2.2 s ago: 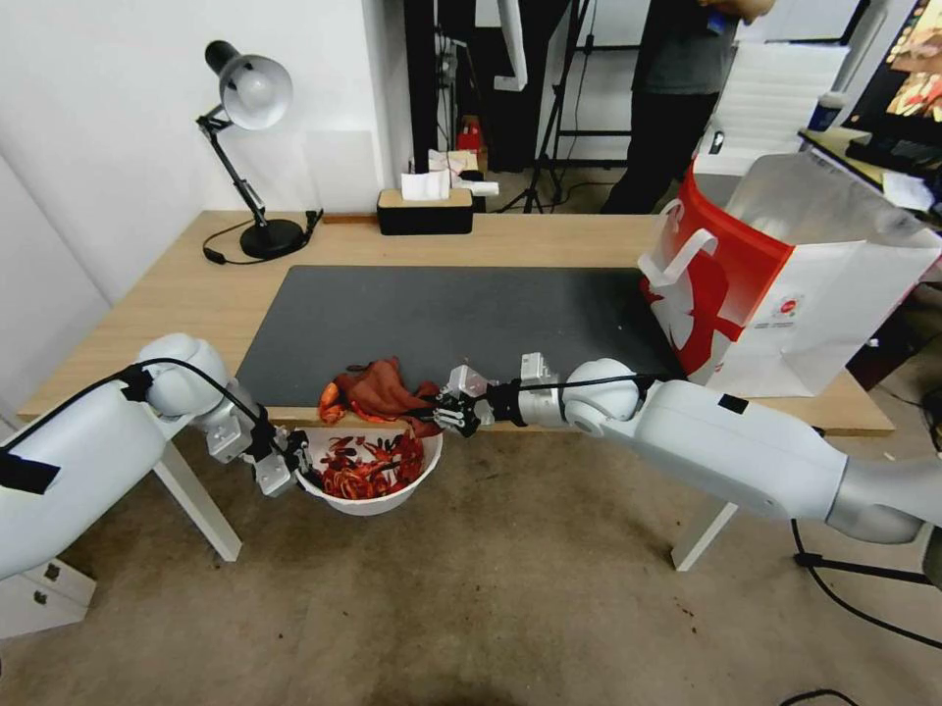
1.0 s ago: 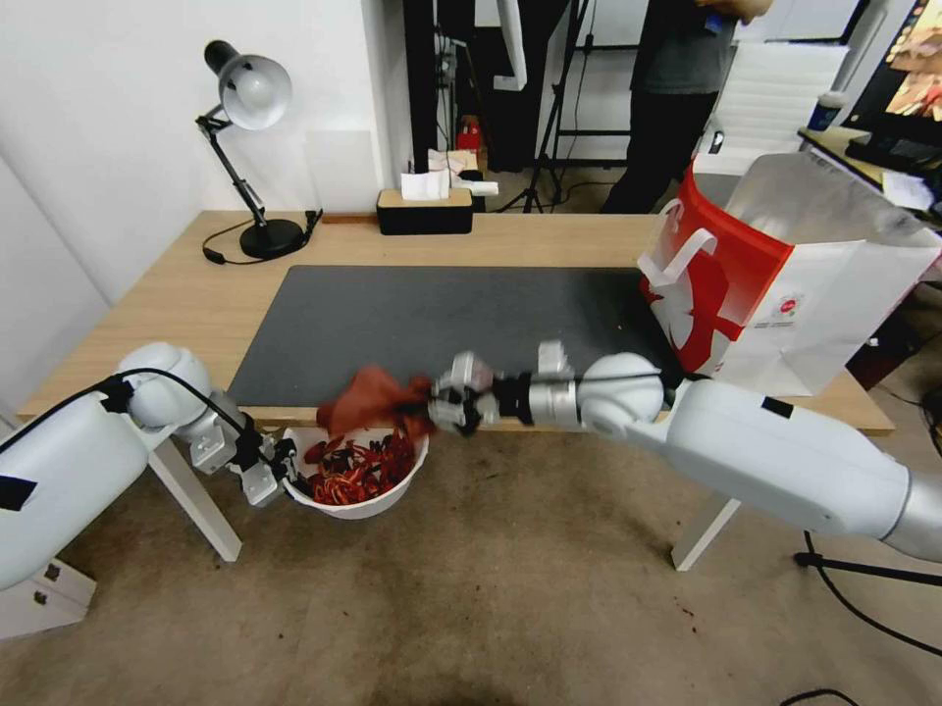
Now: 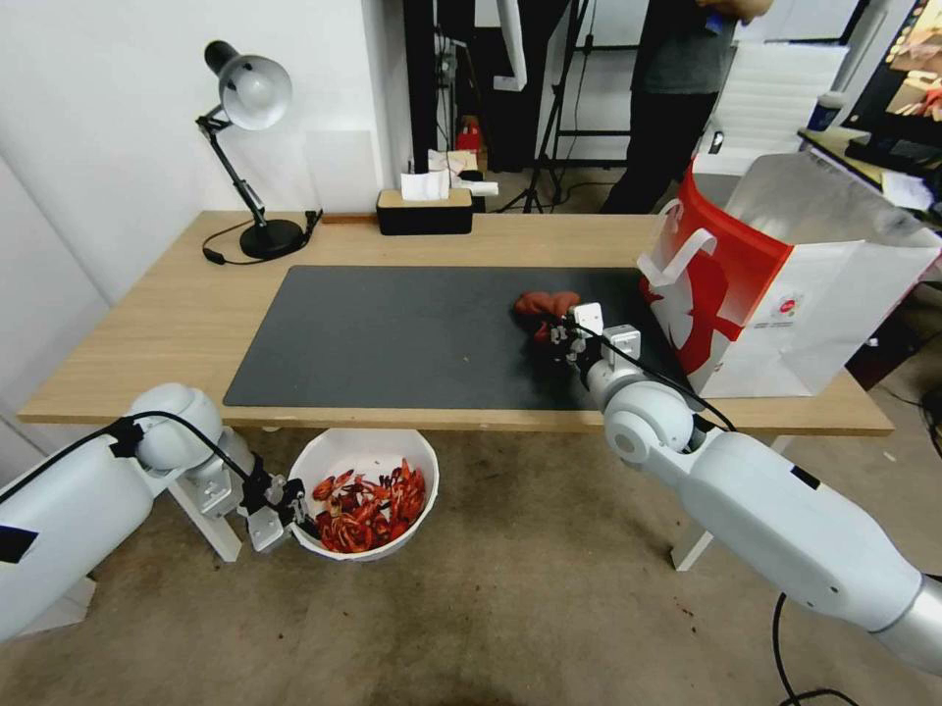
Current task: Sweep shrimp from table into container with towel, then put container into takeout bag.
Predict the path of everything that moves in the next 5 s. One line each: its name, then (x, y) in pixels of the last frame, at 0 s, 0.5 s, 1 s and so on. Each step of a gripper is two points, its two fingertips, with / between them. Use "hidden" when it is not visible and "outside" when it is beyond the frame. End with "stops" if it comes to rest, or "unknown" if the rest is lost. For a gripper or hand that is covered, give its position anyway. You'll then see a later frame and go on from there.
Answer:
reddish-brown towel: (546, 315) (550, 324) (555, 332) stops
white plastic bowl: (362, 490) (357, 497) (353, 507) (357, 534) (362, 512) (358, 428) (359, 385) (384, 356) (484, 272) (585, 187) (683, 125)
pile of red shrimp: (368, 509) (363, 517) (358, 528) (363, 556) (371, 536) (371, 453) (375, 412) (397, 387) (493, 301) (588, 216) (685, 155)
robot's left gripper: (316, 534)/(316, 535) (307, 546)/(307, 546) (304, 553)/(304, 553) (301, 593)/(301, 593) (307, 571)/(307, 571) (315, 469)/(314, 470) (317, 453)/(317, 453) (339, 426)/(339, 426) (426, 332)/(426, 332) (544, 246)/(544, 246) (614, 177)/(614, 178)
robot's right gripper: (558, 313)/(553, 314) (588, 327)/(551, 334) (601, 311)/(543, 317) (635, 341)/(572, 343) (625, 361)/(562, 364) (635, 379)/(570, 381) (654, 483)/(584, 483) (656, 504)/(586, 504) (659, 500)/(589, 500) (653, 504)/(584, 505) (650, 506)/(580, 507)

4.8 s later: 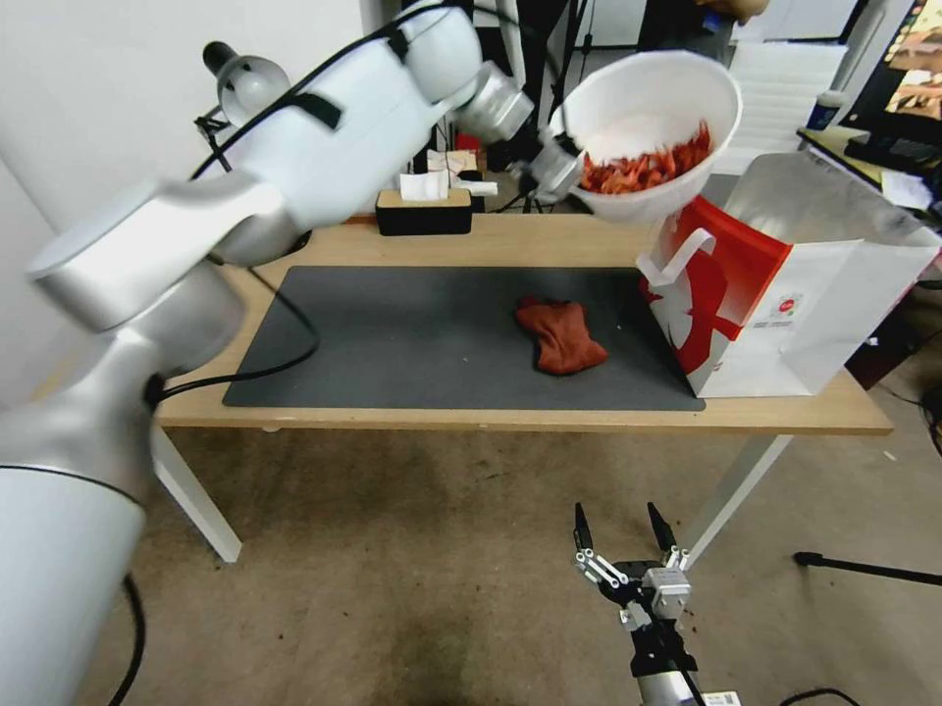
white plastic bowl: (645, 137) (741, 108) (812, 100) (787, 154) hidden hidden hidden hidden hidden hidden hidden
pile of red shrimp: (645, 165) (744, 140) (818, 134) (795, 185) hidden hidden hidden hidden hidden hidden hidden
robot's left gripper: (594, 204)/(594, 204) (685, 172)/(685, 172) (768, 200)/(768, 200) (743, 246)/(743, 246) (766, 220)/(745, 258) (811, 148)/(776, 235) (745, 37)/(769, 120) (545, 87)/(606, 125) (413, 184)/(481, 206) (292, 318)/(365, 328) (245, 422)/(321, 427)
robot's right gripper: (650, 506)/(581, 506) (648, 507)/(578, 509) (646, 514)/(576, 516) (645, 522)/(576, 524) (640, 518)/(572, 521) (638, 517)/(570, 520) (638, 503)/(572, 506) (637, 494)/(571, 497) (636, 495)/(571, 498) (641, 498)/(573, 502) (639, 483)/(572, 488)

